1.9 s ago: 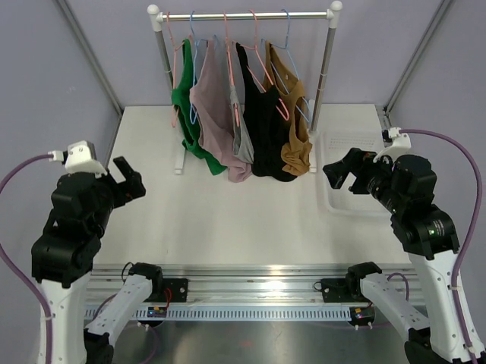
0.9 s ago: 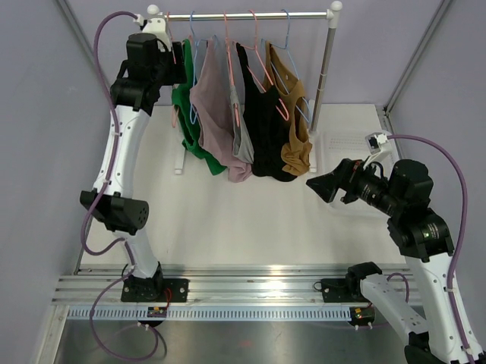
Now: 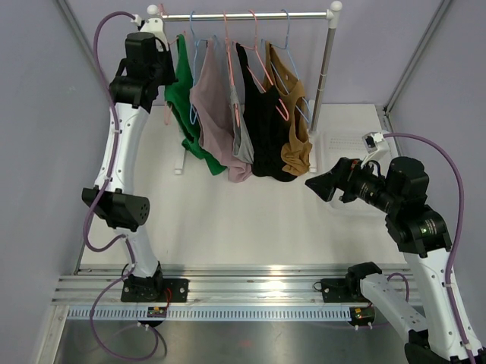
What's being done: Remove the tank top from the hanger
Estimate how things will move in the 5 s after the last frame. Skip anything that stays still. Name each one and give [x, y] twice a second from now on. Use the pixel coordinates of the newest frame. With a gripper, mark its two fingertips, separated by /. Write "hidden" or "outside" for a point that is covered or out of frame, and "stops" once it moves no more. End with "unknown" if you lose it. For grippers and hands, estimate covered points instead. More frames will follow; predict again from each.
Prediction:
green tank top: [190, 115] [181, 124] [185, 186] [195, 215] [198, 214] [198, 212] [203, 207] [225, 215] [249, 229] [254, 233] [254, 233]
pink hanger: [172, 68] [154, 86] [168, 176] [185, 222] [189, 222] [190, 218] [191, 193] [172, 137] [154, 110] [162, 110] [175, 81]
robot's left gripper: [169, 70]/[170, 70] [154, 82]/[155, 82] [160, 192]/[160, 192] [191, 229]/[191, 229] [197, 223]/[197, 223] [196, 222]/[196, 222] [194, 221]/[194, 221] [174, 166]/[175, 167] [155, 125]/[155, 125] [169, 128]/[170, 128] [181, 77]/[181, 77]
robot's right gripper: [307, 181]/[326, 178] [305, 179]/[325, 176] [285, 177]/[297, 172] [236, 198]/[250, 194] [220, 196]/[232, 192] [230, 193]/[230, 193] [259, 181]/[259, 181] [258, 193]/[258, 193] [280, 203]/[280, 203] [251, 213]/[273, 203] [264, 206]/[288, 196]

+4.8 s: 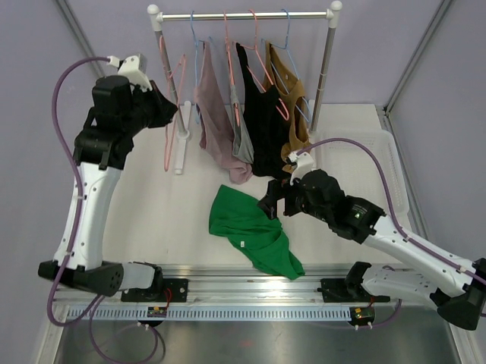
green tank top: [254, 233] [254, 233] [254, 233] [254, 233] [254, 233] [273, 194] [332, 160] [351, 156] [349, 171] stops
pink hanger: [172, 102] [179, 65] [180, 67] [182, 71] stops
robot's left gripper: [175, 106]/[176, 106] [182, 68]/[182, 68] [178, 71]/[191, 67] [141, 101]/[169, 94] [132, 173]/[161, 165] [129, 190]/[157, 182] [128, 189]/[157, 181] [128, 188]/[157, 181] [130, 143]/[162, 138] [173, 90]/[203, 90] [186, 81]/[202, 81]
robot's right gripper: [259, 203]/[283, 194] [269, 208]/[292, 198] [266, 214]/[288, 203] [252, 232]/[274, 220] [255, 230]/[256, 230] [273, 186]/[273, 186] [352, 142]/[352, 142] [358, 133]/[374, 135] [341, 138]/[370, 143] [313, 156]/[335, 159] [309, 166]/[327, 167]

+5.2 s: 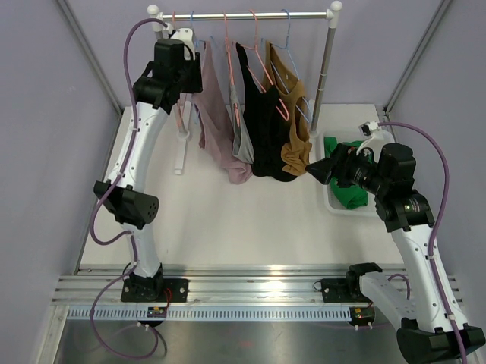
mauve tank top: [219, 123] [219, 123] [218, 121] [217, 119] [208, 131] [194, 178] [202, 215] [209, 229] [210, 230] [214, 225] [217, 222]
blue hanger: [200, 70] [200, 70] [200, 69] [201, 67] [188, 80] [172, 138] [190, 188] [204, 206] [206, 208] [209, 205] [214, 183]
robot's left gripper: [190, 81]/[200, 81] [193, 73]/[202, 74] [197, 73]/[202, 73] [200, 73]/[200, 73] [185, 56]/[185, 56] [174, 128]/[174, 128] [199, 199]/[199, 199] [212, 210]/[213, 210] [213, 209]/[213, 209] [212, 209]/[212, 209] [210, 197]/[210, 197]
robot's right gripper: [307, 167]/[324, 168] [305, 167]/[321, 167] [305, 167]/[321, 167] [305, 167]/[321, 167] [305, 167]/[321, 167] [301, 168]/[316, 166] [263, 185]/[275, 181] [236, 192]/[255, 190] [244, 187]/[248, 187] [256, 182]/[256, 182] [264, 187]/[264, 187]

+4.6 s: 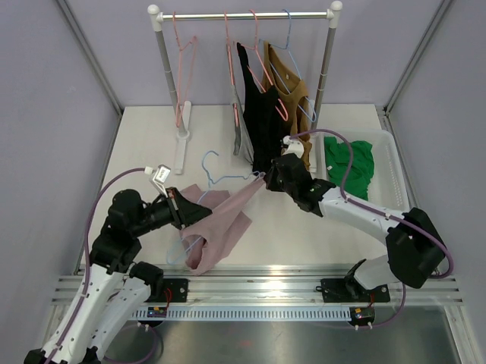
mauve tank top: [215, 223] [219, 221] [232, 222] [252, 240] [257, 241] [257, 241] [257, 241] [257, 241] [256, 240] [270, 221] [313, 171]
blue hanger: [210, 204] [212, 164] [203, 93] [198, 102] [191, 119] [191, 77] [197, 70] stops
robot's left gripper: [211, 210]/[212, 210] [207, 182]/[207, 183] [199, 124]/[199, 124] [195, 123]/[195, 123] [199, 127]/[199, 127] [197, 81]/[197, 81] [203, 69]/[203, 69] [195, 72]/[212, 67] [161, 98]/[188, 93] [141, 157]/[169, 154] [140, 176]/[169, 173]
robot's right gripper: [267, 177]/[267, 177] [263, 189]/[263, 189] [284, 211]/[284, 211] [282, 207]/[282, 207] [262, 225]/[283, 217] [269, 216]/[291, 207] [273, 218]/[295, 209] [263, 229]/[284, 219] [251, 248]/[271, 235] [268, 223]/[268, 223] [321, 165]/[321, 165]

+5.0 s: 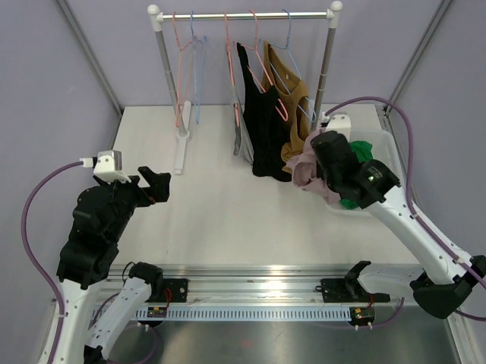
mauve tank top: [317, 167] [359, 166] [358, 180] stops
gray tank top: [241, 118] [241, 118] [241, 118] [241, 118] [241, 118] [240, 116] [237, 112] [237, 112] [229, 106] [201, 123] [206, 186]
pink hanger: [232, 71] [232, 71] [232, 71] [232, 71] [231, 71] [229, 70] [225, 70] [225, 70] [211, 57] [192, 73] [194, 164]
robot's left gripper: [140, 176]/[169, 173] [139, 174]/[168, 172] [156, 135]/[186, 133] [199, 82]/[231, 80] [221, 72]/[242, 71] [224, 75]/[232, 75] [223, 69]/[225, 69] [223, 68]/[224, 68] [206, 49]/[207, 49] [190, 58]/[191, 58] [190, 163]/[190, 163]
robot's right gripper: [326, 162]/[326, 162] [356, 145]/[379, 149] [338, 142]/[366, 149] [317, 162]/[339, 165] [311, 172]/[329, 172] [309, 174]/[325, 174] [308, 174]/[323, 174] [308, 175]/[322, 175] [307, 175]/[322, 175] [304, 175]/[318, 173] [265, 184]/[275, 176]

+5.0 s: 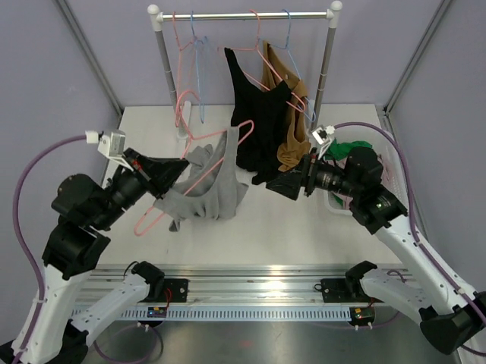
blue hanger: [200, 68] [200, 68] [200, 68] [200, 68] [200, 68] [200, 68] [200, 68] [200, 68] [197, 69] [189, 69] [182, 70]
gray tank top: [206, 185] [211, 203] [215, 205] [219, 203] [220, 204] [227, 212] [235, 213] [244, 214] [248, 215] stops
pink hanger: [194, 163] [199, 190] [202, 196] [210, 195] [237, 154] [207, 101] [205, 88] [204, 76] [200, 67] [195, 68] [189, 70]
robot's left gripper: [188, 158]/[188, 159] [200, 190]/[200, 190] [199, 194]/[199, 194] [204, 202]/[204, 202] [218, 168]/[218, 168] [194, 127]/[195, 128] [197, 114]/[197, 114] [212, 88]/[213, 88] [203, 58]/[203, 58] [192, 63]/[193, 63] [182, 70]/[196, 65]
robot's right gripper: [268, 183]/[278, 175] [235, 183]/[249, 175] [249, 174]/[249, 174] [278, 164]/[278, 164] [266, 190]/[266, 190] [287, 206]/[287, 206] [275, 218]/[276, 217] [256, 219]/[275, 207] [259, 220]/[278, 208] [259, 221]/[278, 209] [250, 220]/[271, 210]

